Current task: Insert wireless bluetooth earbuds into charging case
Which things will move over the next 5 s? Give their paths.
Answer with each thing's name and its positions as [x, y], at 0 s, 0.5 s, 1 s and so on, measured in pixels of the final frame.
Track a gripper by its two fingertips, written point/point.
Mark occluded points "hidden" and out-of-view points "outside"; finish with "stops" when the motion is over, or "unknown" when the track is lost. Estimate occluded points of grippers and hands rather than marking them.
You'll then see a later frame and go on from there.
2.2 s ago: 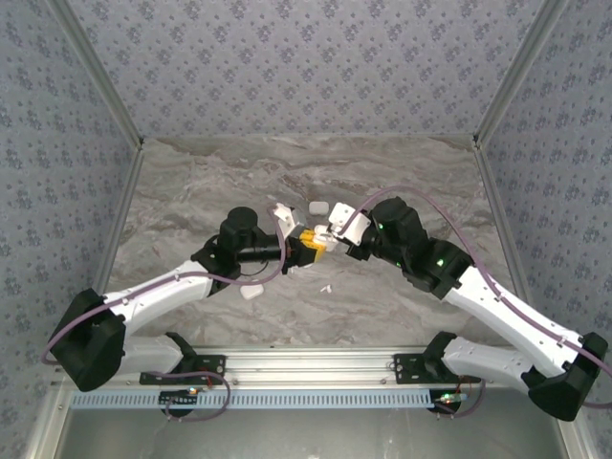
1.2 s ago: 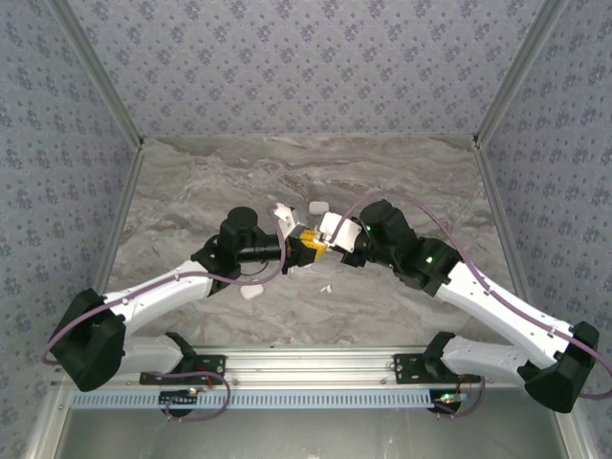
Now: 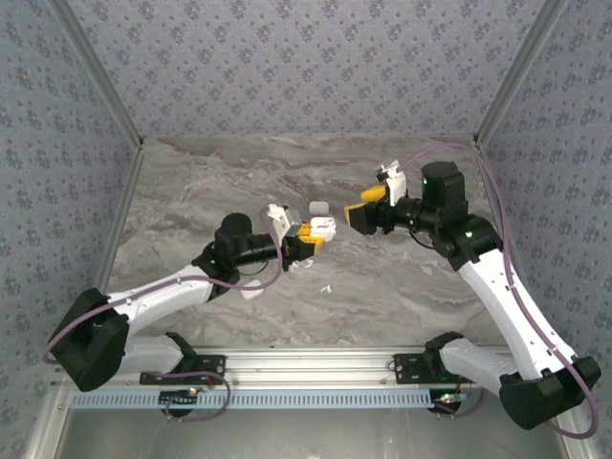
white charging case: [322, 229] [324, 214] [325, 199] [326, 189] [327, 189] [328, 189] [328, 189] [327, 188] [327, 186] [332, 187] [334, 186]
white earbud: [325, 229] [327, 213] [330, 198] [331, 189] [332, 189] [333, 189] [332, 189] [332, 188] [332, 186] [335, 187] [337, 186]
robot's left gripper: [322, 231]/[324, 237] [323, 210]/[326, 216] [326, 194]/[330, 201] [327, 193]/[330, 200] [327, 193]/[330, 200] [327, 193]/[331, 199] [327, 192]/[330, 199] [327, 192]/[330, 198] [327, 190]/[330, 196] [333, 191]/[337, 197] [335, 190]/[338, 196]
robot's right gripper: [344, 210]/[360, 196] [343, 199]/[366, 185] [346, 181]/[371, 166] [331, 187]/[358, 174] [332, 190]/[358, 179] [334, 192]/[361, 180] [336, 192]/[363, 180] [337, 193]/[365, 181] [340, 190]/[367, 178] [335, 185]/[363, 179] [337, 185]/[363, 181]

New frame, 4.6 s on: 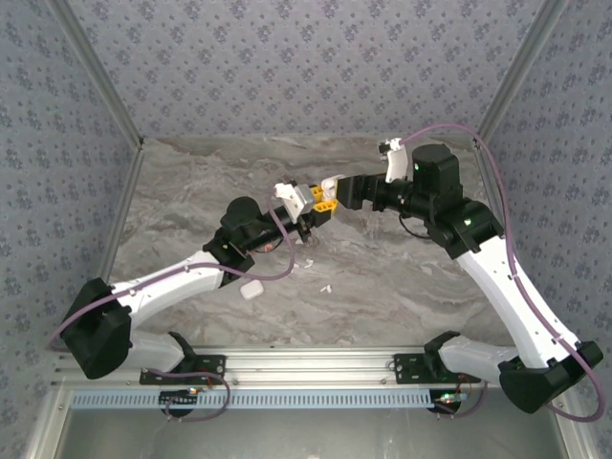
robot's right gripper: [335, 184]/[363, 179] [337, 186]/[362, 183] [339, 187]/[364, 185] [342, 187]/[367, 185] [344, 186]/[369, 184] [347, 187]/[372, 185] [344, 185]/[370, 181] [340, 182]/[366, 179] [341, 184]/[367, 181] [344, 185]/[371, 182] [355, 187]/[383, 181]

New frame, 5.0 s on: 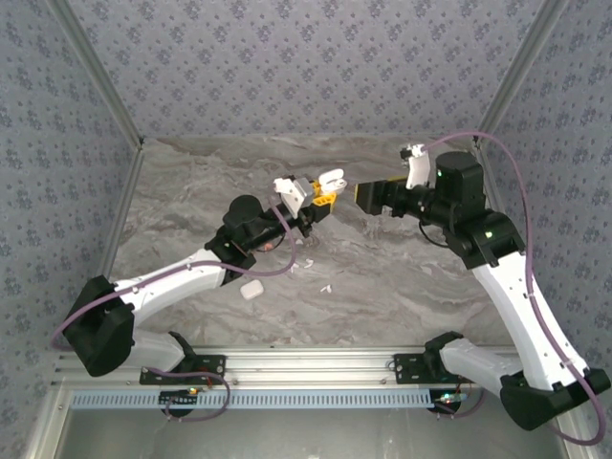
white charging case: [331, 183] [280, 197] [276, 198] [277, 200] [280, 201] [282, 203] [293, 209] [318, 217] [319, 219] [320, 220] [324, 220]
white earbud: [338, 184] [285, 197] [282, 198] [283, 200] [285, 201] [287, 203] [299, 209] [322, 218] hidden hidden [330, 221]
white earbud: [326, 289] [326, 289] [326, 289] [326, 289] [326, 273] [326, 257] [328, 229] [321, 213] [315, 219] stops
robot's left gripper: [330, 186]/[334, 191] [280, 201]/[284, 204] [276, 202]/[281, 206] [277, 203]/[282, 207] [277, 203]/[282, 206] [277, 203]/[282, 207] [292, 210]/[296, 214] [317, 222]/[320, 227] [318, 222]/[320, 228] [318, 223]/[321, 229] [323, 222]/[325, 227]
robot's right gripper: [356, 187]/[384, 182] [332, 263]/[353, 257] [321, 282]/[337, 278] [323, 286]/[333, 284] [320, 291]/[328, 289] [324, 284]/[329, 283] [333, 220]/[338, 217] [321, 214]/[325, 208] [317, 219]/[321, 213] [312, 226]/[322, 212] [336, 210]/[353, 192]

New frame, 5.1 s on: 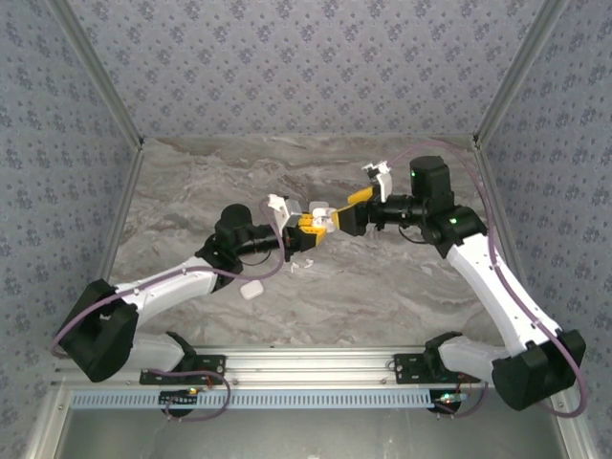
white charging case: [325, 220] [326, 218] [329, 223] [314, 218] [299, 213] [293, 212] stops
robot's left gripper: [324, 222]/[327, 227] [327, 221]/[329, 227] [329, 222]/[331, 227] [308, 200]/[311, 203] [293, 207]/[297, 207] [294, 210]/[298, 209] [286, 213]/[296, 211] [270, 198]/[286, 197] [213, 210]/[237, 201] [168, 236]/[195, 216] [164, 243]/[191, 222]
robot's right gripper: [332, 215]/[347, 200] [324, 225]/[333, 213] [330, 230]/[340, 213] [365, 216]/[394, 203] [383, 210]/[409, 210] [383, 211]/[408, 210] [382, 212]/[407, 212] [364, 228]/[389, 222] [306, 278]/[311, 243] [269, 295]/[260, 265] [259, 298]/[251, 277]

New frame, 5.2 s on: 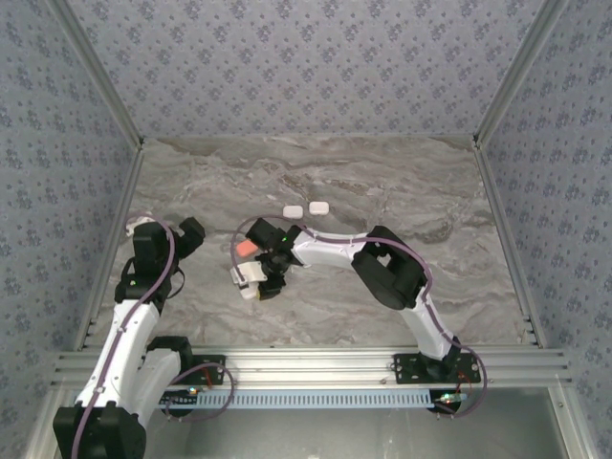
white charging case: [251, 290] [281, 261] [311, 232] [329, 214] stops
robot's left gripper: [164, 244]/[191, 223] [189, 231]/[212, 216] [273, 207]/[288, 208] [319, 214]/[329, 215] [330, 215]/[335, 215] [333, 216]/[335, 216] [328, 210]/[330, 212] [331, 217]/[333, 221] stops
robot's right gripper: [257, 295]/[252, 281] [282, 267]/[281, 253] [328, 230]/[333, 215] [332, 224]/[339, 208] [332, 222]/[340, 207] [331, 225]/[341, 205] [347, 219]/[372, 191] [341, 217]/[363, 196] [338, 221]/[361, 201] [338, 215]/[362, 197] [339, 207]/[363, 190]

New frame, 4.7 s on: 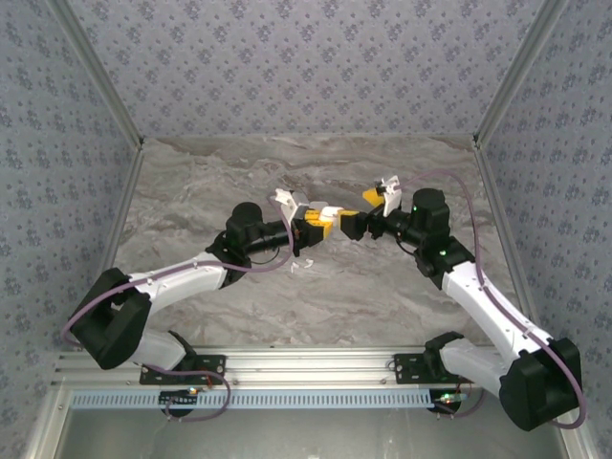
white charging case: [332, 215] [331, 218] [332, 218] [332, 218] [327, 218] [301, 211] [264, 203] [253, 205] stops
robot's left gripper: [330, 218]/[333, 222] [330, 218]/[333, 223] [330, 219]/[333, 223] [331, 220]/[333, 224] [332, 223]/[335, 227] [310, 219]/[313, 223] [259, 205]/[264, 207] [253, 210]/[258, 212] stops
robot's right gripper: [338, 212]/[362, 194] [342, 206]/[366, 189] [337, 221]/[358, 200] [337, 220]/[359, 201] [339, 211]/[362, 193] [346, 211]/[369, 197] [312, 256]/[328, 253] [300, 258]/[313, 257] stops

